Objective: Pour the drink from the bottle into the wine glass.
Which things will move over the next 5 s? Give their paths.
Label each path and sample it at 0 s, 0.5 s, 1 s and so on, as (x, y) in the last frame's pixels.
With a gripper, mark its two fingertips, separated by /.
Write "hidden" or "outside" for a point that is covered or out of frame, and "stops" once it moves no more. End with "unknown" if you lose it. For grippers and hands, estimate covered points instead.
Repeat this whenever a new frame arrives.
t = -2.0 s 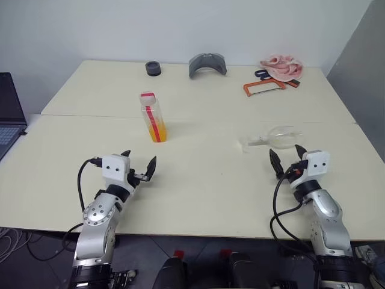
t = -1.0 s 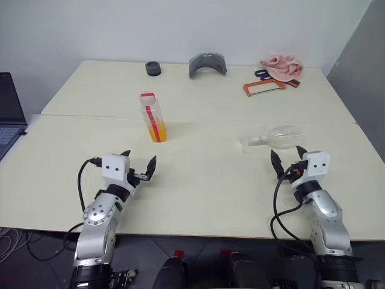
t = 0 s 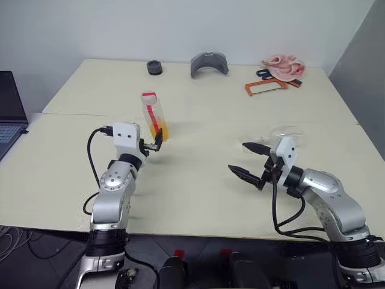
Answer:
clear bottle of orange drink: (155, 119) (155, 119) (155, 119) (155, 119) (155, 119) (156, 118) (185, 124) (223, 149) (227, 154) stops
white bottle cap with red stripe: (149, 98) (149, 98) (149, 98) hidden (150, 97) (152, 96) (180, 102) (225, 128) (229, 134) (230, 136) (229, 137)
left gripper: (135, 125)/(161, 128) (138, 112)/(165, 113) (141, 104)/(168, 104) (143, 101)/(168, 101) (145, 102)/(167, 102) (146, 102)/(163, 102) (179, 106)/(193, 111) (233, 133)/(238, 146) (237, 141)/(241, 155) stops
right gripper: (228, 166)/(242, 144) (226, 163)/(239, 141) (221, 160)/(233, 137) (215, 159)/(228, 135) (215, 157)/(228, 134) (215, 156)/(228, 132) (221, 150)/(237, 127) (220, 143)/(238, 118) (211, 139)/(231, 118) (216, 141)/(233, 117) (215, 146)/(232, 121)

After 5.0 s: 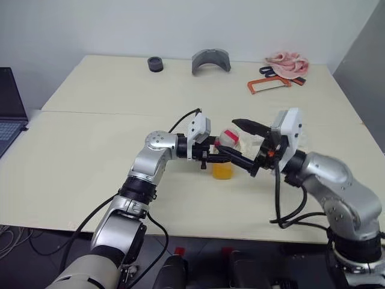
white bottle cap with red stripe: (229, 137) (230, 135) (229, 133) (227, 129) (230, 135) (231, 135) (230, 135) (228, 135) (228, 135) (232, 133) (232, 134)
left gripper: (236, 143)/(240, 158) (237, 140)/(241, 154) (236, 137)/(240, 151) (234, 134)/(238, 147) (236, 139)/(241, 153) (237, 139)/(241, 153) (237, 139)/(241, 153) (235, 140)/(239, 155) (235, 140)/(239, 155) (238, 137)/(243, 151) (238, 138)/(242, 152)
right gripper: (215, 146)/(232, 121) (205, 137)/(230, 120) (210, 137)/(236, 122) (217, 137)/(244, 125) (209, 132)/(233, 117) (214, 132)/(239, 120) (215, 134)/(239, 122) (219, 137)/(231, 124) (228, 141)/(241, 122) (220, 135)/(244, 122) (219, 135)/(241, 123)

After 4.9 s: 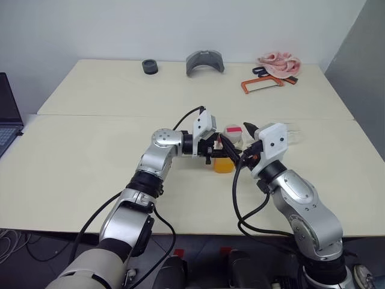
white bottle cap with red stripe: (233, 133) (229, 138) stops
left gripper: (239, 137)/(243, 151) (236, 141)/(239, 156) (235, 144)/(238, 160) stops
right gripper: (220, 134)/(244, 122) (218, 142)/(232, 127) (218, 145)/(224, 128) (214, 143)/(228, 124) (218, 142)/(235, 122) (228, 147)/(244, 127) (226, 151)/(241, 130) (214, 139)/(232, 120) (218, 140)/(235, 122) (218, 143)/(233, 125) (215, 142)/(230, 125)

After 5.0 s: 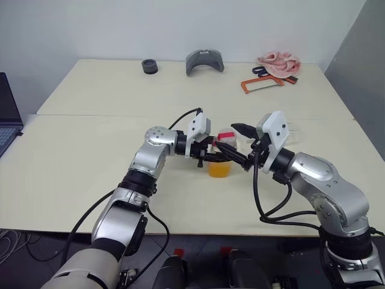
clear bottle of orange drink: (223, 155) (221, 154) (221, 154) (215, 150) (175, 122) (140, 116) (132, 117) (131, 117) stops
white bottle cap with red stripe: (227, 137) (226, 132) (244, 126) (289, 173) hidden hidden (299, 186) hidden (299, 186) hidden hidden
clear wine glass: (272, 135) (272, 135) (272, 135) (271, 135) (263, 134) (272, 136) (273, 136) (272, 135) (272, 135) (270, 135) (268, 135)
left gripper: (233, 142)/(236, 158) (232, 141)/(235, 157) (232, 141)/(235, 157) (224, 138)/(228, 152) (173, 108)/(186, 116) (134, 101)/(149, 105) (122, 104)/(147, 110) (118, 119)/(145, 125) (122, 139)/(146, 146) (157, 148)/(173, 164) (180, 152)/(191, 173)
right gripper: (215, 142)/(230, 125) (215, 135)/(226, 123) (232, 127)/(246, 116) (274, 174)/(292, 166) (253, 167)/(271, 148) (191, 150)/(207, 128) (178, 148)/(194, 127) (190, 162)/(204, 141) (209, 181)/(224, 161) (238, 154)/(248, 155) (253, 128)/(259, 146)

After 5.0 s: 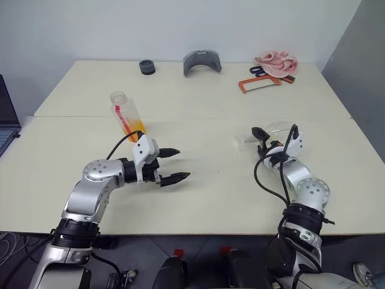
clear bottle of orange drink: (129, 118) (129, 118) (125, 119) (123, 120) (119, 120) (121, 120) (121, 120) (122, 120) (129, 118) (134, 117) (134, 117)
clear wine glass: (268, 135) (268, 134) (256, 128) (245, 125) (206, 123) (193, 125) (194, 125) (195, 125) (201, 125) (205, 125) (206, 125)
left gripper: (180, 152)/(191, 173) (181, 152)/(191, 174) (180, 152)/(190, 174) (179, 151)/(189, 173) (161, 142)/(176, 161) (146, 128)/(165, 147) (146, 121)/(166, 141) (148, 122)/(167, 143) (140, 137)/(161, 152) (105, 140)/(130, 147) (112, 123)/(134, 132)
right gripper: (253, 128)/(259, 146) (251, 126)/(253, 140) (243, 131)/(248, 137) (235, 135)/(242, 135) (200, 136)/(207, 134) (188, 138)/(195, 135) (185, 143)/(197, 136) (183, 153)/(200, 138) (199, 167)/(211, 147) (207, 183)/(217, 155) (205, 173)/(218, 148)

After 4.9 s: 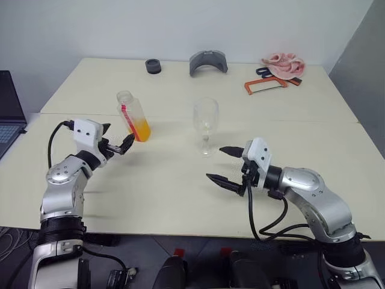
clear bottle of orange drink: (134, 117) (135, 117) (135, 116) (149, 104) (173, 83) (178, 77) (180, 74) (180, 70) (180, 66) stops
left gripper: (111, 124)/(134, 134) (117, 116)/(138, 125) (124, 109)/(142, 116) (145, 93)/(158, 104) (178, 70)/(183, 88) (185, 69)/(182, 89) (187, 67)/(181, 87) (187, 63)/(180, 83) (187, 58)/(180, 79) stops
right gripper: (206, 174)/(219, 149) (203, 169)/(217, 143) (200, 165)/(214, 137) (205, 155)/(221, 129) (215, 140)/(235, 118) (217, 139)/(238, 118) (218, 140)/(239, 120) (216, 142)/(238, 123) stops

